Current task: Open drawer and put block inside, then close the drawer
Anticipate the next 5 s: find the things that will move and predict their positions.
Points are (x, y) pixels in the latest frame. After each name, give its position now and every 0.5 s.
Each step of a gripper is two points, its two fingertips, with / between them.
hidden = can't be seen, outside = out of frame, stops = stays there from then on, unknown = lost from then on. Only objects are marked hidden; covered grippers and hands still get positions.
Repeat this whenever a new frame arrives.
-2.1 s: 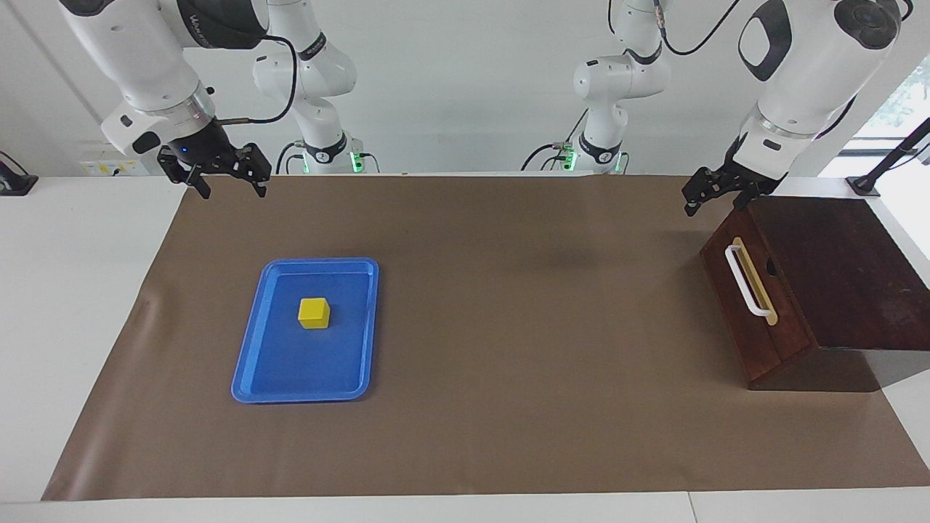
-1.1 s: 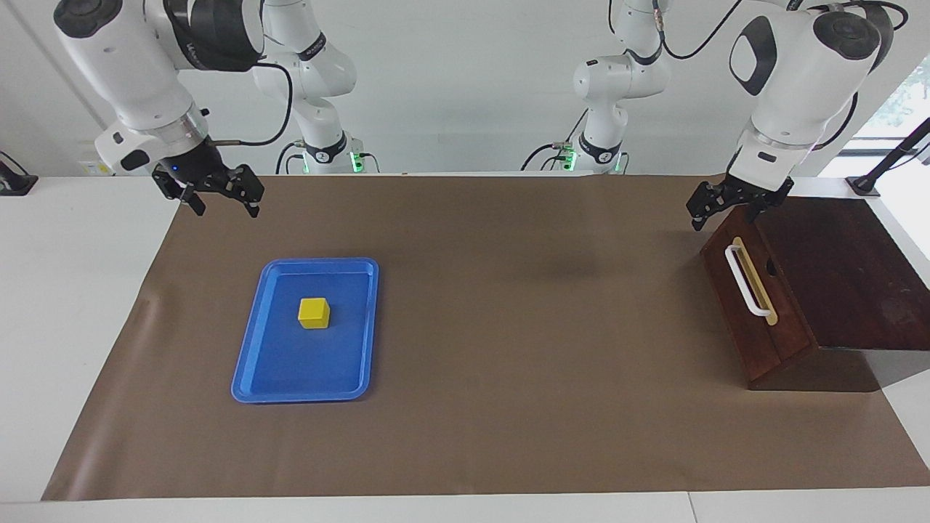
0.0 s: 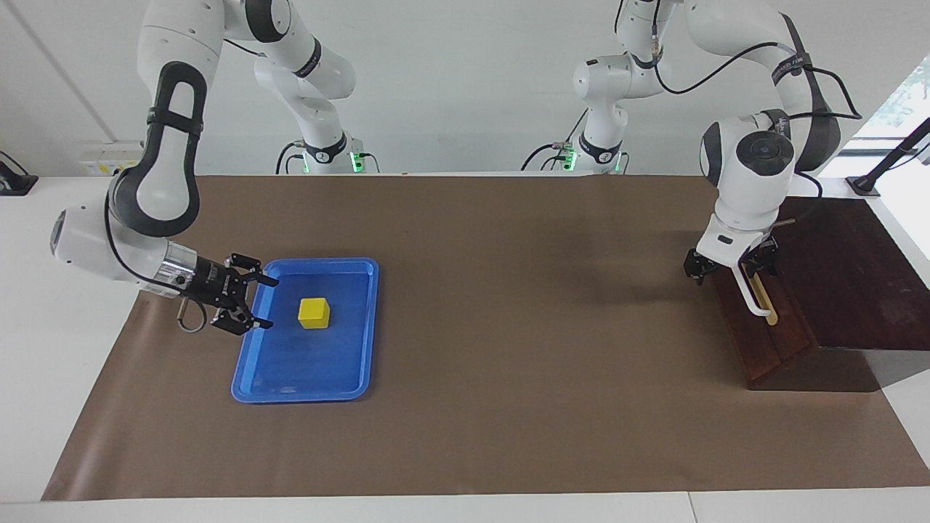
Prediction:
yellow block: (314, 312) (314, 312) (314, 312) (314, 312) (314, 312) (314, 312) (315, 310) (347, 306) (445, 291) (504, 267) (512, 266)
wooden drawer with white handle: (806, 283) (806, 283) (792, 283) (763, 283) (735, 283) stops
robot's left gripper: (702, 283)/(748, 276) (701, 293)/(746, 287) (682, 299)/(728, 295) (646, 300)/(691, 296) (627, 298)/(672, 294) (626, 296)/(670, 291) (632, 279)/(678, 271) (636, 260)/(674, 240) (631, 261)/(641, 224) (598, 269)/(591, 230) (564, 293)/(555, 252)
robot's right gripper: (277, 286)/(272, 325) (293, 286)/(289, 323) (300, 294)/(294, 331) (310, 298)/(303, 333) (313, 299)/(307, 332) (314, 304)/(310, 328) (314, 306)/(311, 326) (343, 302)/(342, 325) (450, 281)/(451, 306) (496, 261)/(501, 284) (500, 261)/(505, 285)

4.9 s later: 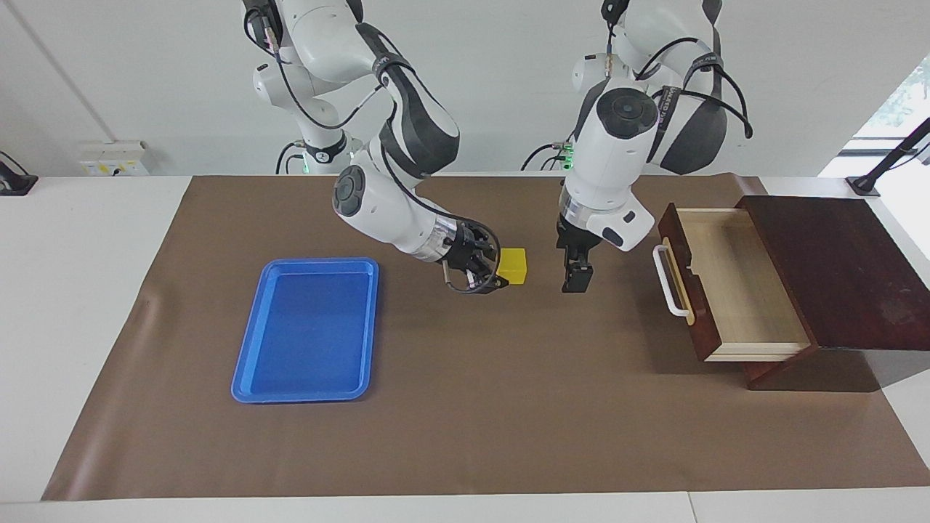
yellow block: (511, 266) (515, 265) (516, 264) (516, 264) (518, 266) (545, 270) (600, 266) (742, 263) (751, 276) (733, 284) (728, 283)
robot's left gripper: (567, 292)/(559, 252) (539, 283)/(532, 244) (527, 282)/(523, 243) (523, 280)/(518, 250) (525, 280)/(520, 258) (549, 285)/(544, 262) (663, 276)/(656, 251) (769, 273)/(763, 248) (756, 295)/(748, 272) (741, 299)/(733, 277) (737, 298)/(729, 275)
robot's right gripper: (500, 261)/(505, 285) (504, 260)/(509, 283) (505, 261)/(509, 284) (505, 261)/(510, 284) (504, 258)/(511, 287) (459, 259)/(467, 297) (326, 235)/(354, 260) (238, 193)/(289, 199) (213, 196)/(266, 196) stops

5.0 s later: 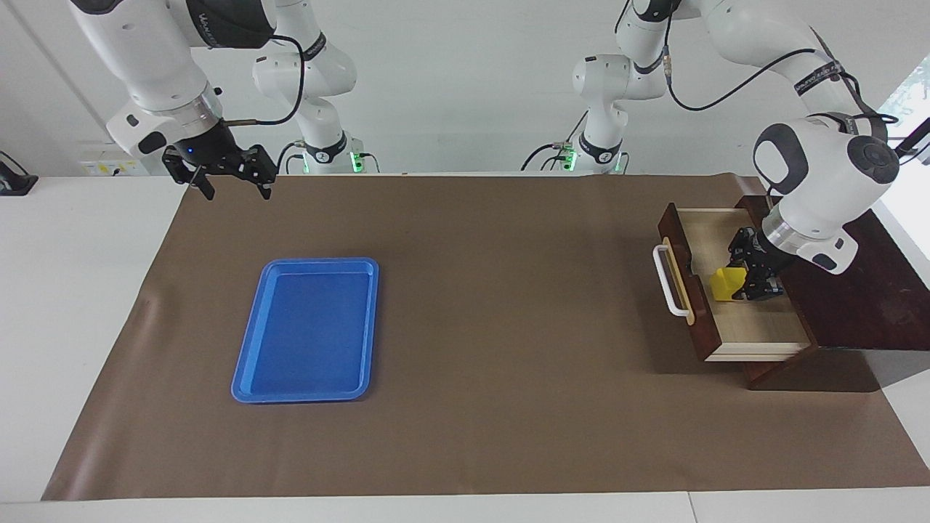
wooden drawer with white handle: (732, 283) (732, 283) (732, 283) (732, 283) (735, 283) (786, 283) (797, 283) (804, 283) stops
robot's left gripper: (737, 298)/(729, 275) (753, 299)/(738, 260) (692, 300)/(680, 260) (675, 303)/(666, 264) (708, 306)/(696, 267) (754, 303)/(741, 266) (777, 300)/(763, 263) (763, 293)/(757, 256) (706, 242)/(727, 213) (667, 219)/(705, 203) (669, 202)/(713, 195)

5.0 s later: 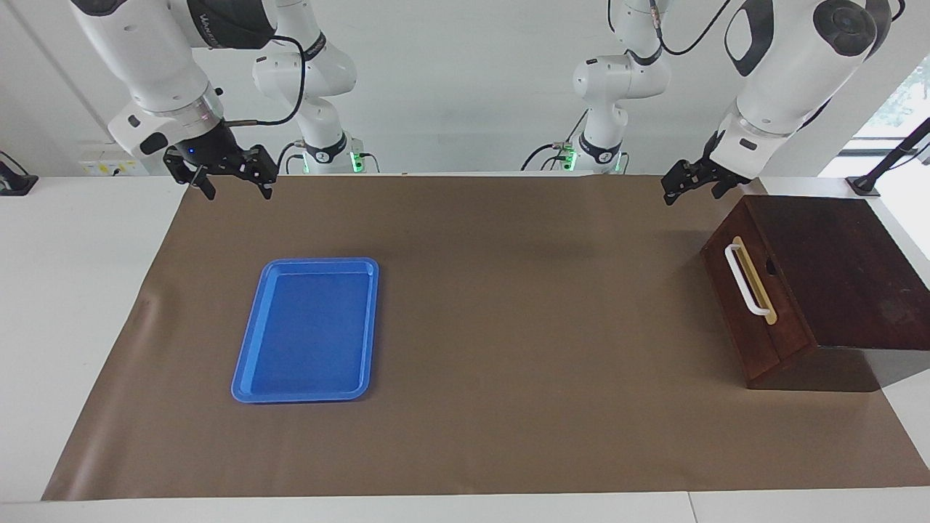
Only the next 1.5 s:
robot's left gripper: (670, 202)/(714, 195) (688, 208)/(733, 203) stops

